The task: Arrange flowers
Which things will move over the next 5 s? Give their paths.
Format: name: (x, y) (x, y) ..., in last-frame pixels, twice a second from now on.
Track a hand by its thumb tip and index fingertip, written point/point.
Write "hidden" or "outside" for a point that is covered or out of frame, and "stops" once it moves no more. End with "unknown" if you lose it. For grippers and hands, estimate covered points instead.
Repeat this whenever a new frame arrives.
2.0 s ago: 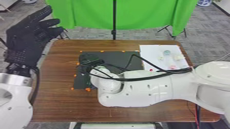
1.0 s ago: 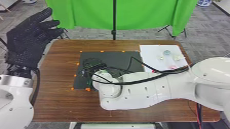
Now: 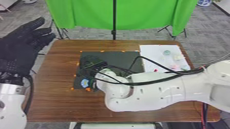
pink flower: (173, 67) hidden hidden hidden hidden hidden hidden hidden hidden (90, 67) (90, 69)
left hand: (40, 48)/(54, 38) (37, 56)/(51, 46) (35, 64)/(48, 53) (37, 64)/(49, 54) (37, 64)/(51, 53) (37, 63)/(50, 53) (38, 60)/(51, 50) (44, 50)/(58, 41) (49, 42)/(64, 34) (50, 40)/(65, 31) (50, 40)/(66, 29)
right hand: (91, 86)/(81, 74) (125, 82)/(117, 68) (158, 78)/(153, 61) (166, 83)/(163, 68) (169, 85)/(168, 72) (161, 82)/(160, 67) (142, 75)/(140, 59) (110, 67)/(103, 53) (91, 67)/(87, 57) (91, 71)/(88, 63) (91, 75)/(88, 67)

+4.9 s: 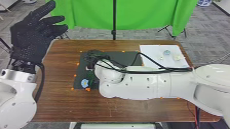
pink flower: (89, 68) (95, 72) stops
left hand: (50, 39)/(66, 29) (50, 41)/(66, 31) (49, 42)/(64, 32) (38, 54)/(52, 43) (37, 62)/(50, 52) (37, 68)/(50, 57) (37, 69)/(50, 58) (38, 69)/(52, 58) (40, 69)/(53, 58) stops
right hand: (91, 74)/(88, 67) (95, 79)/(86, 67) (94, 75)/(84, 62) (100, 74)/(85, 58) (130, 76)/(123, 59) (155, 78)/(153, 61) (171, 79)/(173, 63) (175, 80)/(179, 66) (177, 82)/(181, 70) (178, 82)/(182, 72) (177, 83)/(181, 72)

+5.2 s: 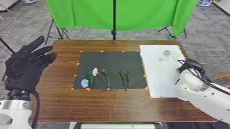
pale blue flower: (181, 70) (179, 67) (154, 62) (136, 64) (118, 67) (100, 69) hidden hidden hidden (101, 72) (101, 72)
left hand: (41, 68)/(55, 58) (41, 68)/(55, 58) (37, 70)/(50, 59) (36, 71)/(49, 60) (35, 71)/(47, 61) (33, 72)/(46, 61) (35, 71)/(47, 60) (36, 71)/(48, 60) (34, 75)/(47, 64) (32, 83)/(44, 72) (33, 84)/(45, 74)
right hand: (176, 83)/(179, 71) (174, 83)/(179, 70) (156, 82)/(154, 65) (139, 81)/(136, 67) (123, 81)/(118, 69) (106, 81)/(100, 70) (106, 82)/(100, 71) (106, 82)/(99, 71) (108, 79)/(98, 64) (123, 71)/(115, 55) (152, 72)/(150, 57)

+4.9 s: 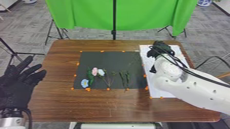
left hand: (33, 85)/(45, 74) (34, 84)/(47, 73) (36, 84)/(48, 73) (37, 83)/(49, 72) (37, 82)/(49, 71) (37, 82)/(50, 71) (37, 81)/(50, 70) (38, 79)/(51, 68) (40, 79)/(54, 68) (40, 80)/(54, 69) (40, 81)/(53, 70)
right hand: (150, 71)/(148, 56) (159, 74)/(157, 61) (160, 73)/(158, 63) (158, 74)/(157, 63) (155, 72)/(154, 59) (138, 70)/(135, 56) (119, 73)/(114, 59) (112, 81)/(107, 69) (112, 83)/(108, 72) (130, 75)/(128, 62) (148, 66)/(147, 53)

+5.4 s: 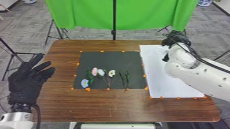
large white flower: hidden (178, 57) hidden hidden hidden hidden (131, 49) (119, 60) hidden hidden hidden
right hand: (163, 59)/(162, 45) (179, 65)/(178, 56) (179, 68)/(176, 61) (176, 71)/(175, 63) (173, 72)/(173, 60) (163, 68)/(163, 53) (134, 63)/(130, 49) (123, 73)/(118, 60) (124, 78)/(119, 66) (124, 80)/(118, 68) (125, 80)/(118, 68)

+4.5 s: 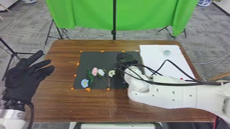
teal flower: (167, 53) (167, 53) (167, 53) (167, 53) hidden hidden hidden hidden hidden hidden (139, 64)
right hand: (124, 80)/(118, 68) (125, 80)/(118, 68) (126, 80)/(118, 66) (128, 75)/(120, 61) (150, 69)/(143, 57) (166, 66)/(161, 55) (169, 65)/(165, 57) (168, 68)/(164, 59) (166, 70)/(164, 59) (158, 72)/(155, 61) (145, 76)/(140, 65)

